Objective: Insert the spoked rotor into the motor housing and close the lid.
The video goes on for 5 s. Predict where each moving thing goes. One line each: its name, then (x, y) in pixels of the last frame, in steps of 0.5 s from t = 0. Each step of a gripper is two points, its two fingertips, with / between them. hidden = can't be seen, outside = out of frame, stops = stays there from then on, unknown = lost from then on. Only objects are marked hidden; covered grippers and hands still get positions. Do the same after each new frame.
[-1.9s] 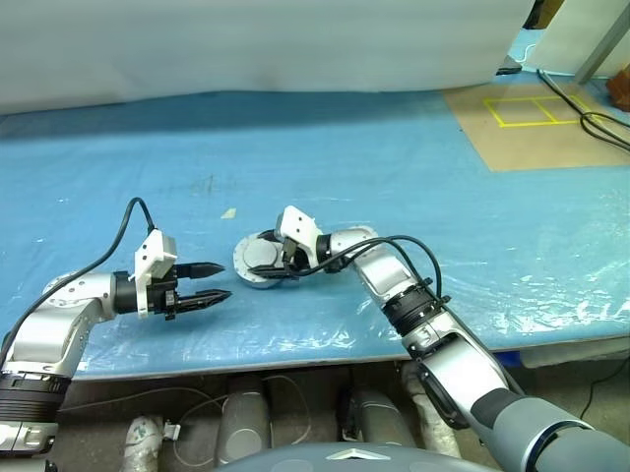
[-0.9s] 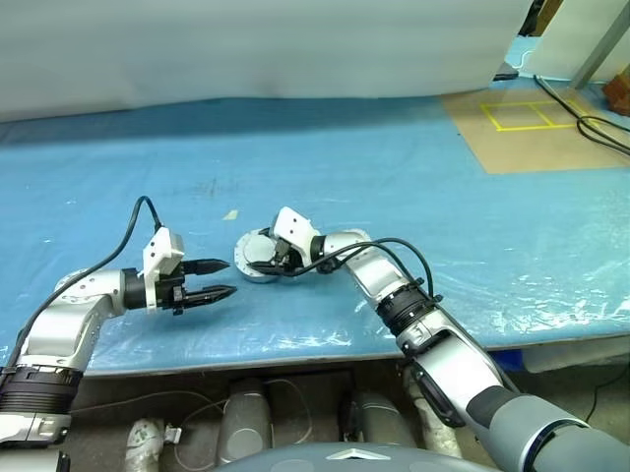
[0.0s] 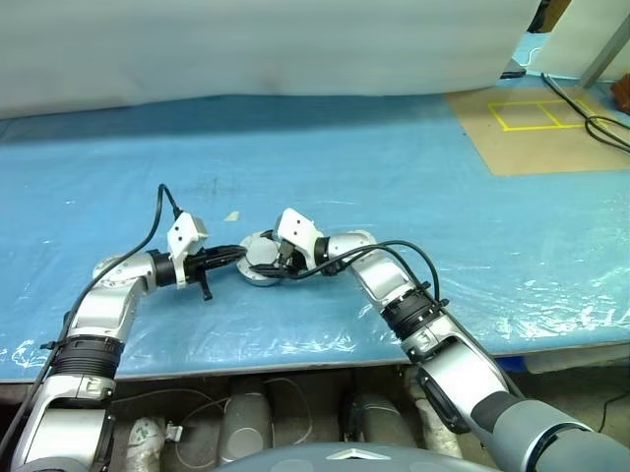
silver round motor housing: (262, 259) (263, 259) (264, 260) (264, 260) (265, 260) (266, 260) (266, 260) (265, 260) (262, 259) (262, 252) (272, 234)
left gripper: (243, 248)/(247, 252) (241, 252)/(244, 255) (243, 253)/(246, 256) (244, 252)/(248, 255) (245, 251)/(248, 254) (246, 250)/(249, 253) (246, 250)/(249, 253) (245, 250)/(248, 253) (241, 250)/(244, 253) (245, 249)/(251, 251) (238, 230)/(243, 228)
right gripper: (249, 267)/(260, 235) (249, 268)/(261, 236) (250, 268)/(262, 236) (264, 262)/(278, 228) (298, 229)/(309, 219) (307, 240)/(318, 248) (291, 262)/(305, 273) (282, 262)/(293, 272) (276, 262)/(283, 270) (276, 255)/(284, 264) (287, 236)/(292, 247)

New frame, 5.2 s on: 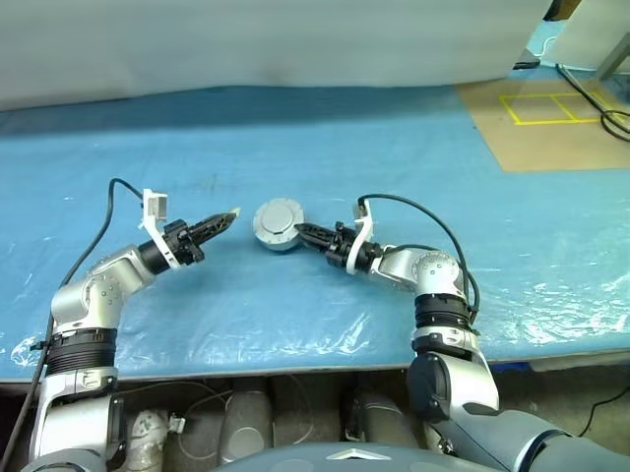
silver round motor housing: (279, 224) (279, 165) (272, 163) (276, 166) (280, 169) (281, 167) (284, 164) (269, 166) (223, 143) (152, 178) (170, 195)
left gripper: (232, 218)/(236, 213) (236, 210)/(239, 203) (264, 196)/(262, 181) (269, 188)/(271, 169) (275, 180)/(281, 157) (276, 177)/(282, 155) (279, 175)/(286, 152) (265, 176)/(270, 155) (220, 155)/(223, 132) (154, 187)/(154, 167) (170, 201)/(177, 181)
right gripper: (294, 226)/(297, 238) (296, 172)/(300, 187) (290, 170)/(295, 185) (293, 174)/(297, 188) (295, 177)/(299, 191) (296, 175)/(301, 188) (296, 170)/(301, 186) (287, 168)/(293, 184) (295, 166)/(302, 180) (333, 164)/(340, 174) (330, 176)/(340, 184)

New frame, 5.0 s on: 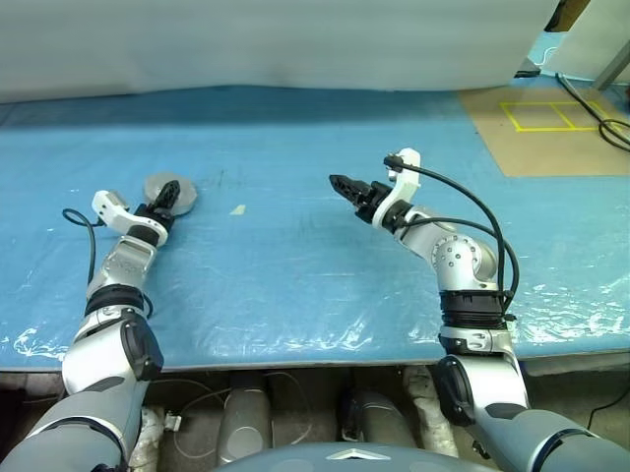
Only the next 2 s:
left gripper: (170, 201)/(177, 181) (128, 169)/(133, 152) (154, 129)/(169, 124) (261, 152)/(283, 168) (275, 175)/(297, 194)
right gripper: (330, 176)/(340, 184) (322, 183)/(335, 188) (317, 182)/(337, 177) (329, 179)/(350, 169) (341, 189)/(362, 176)

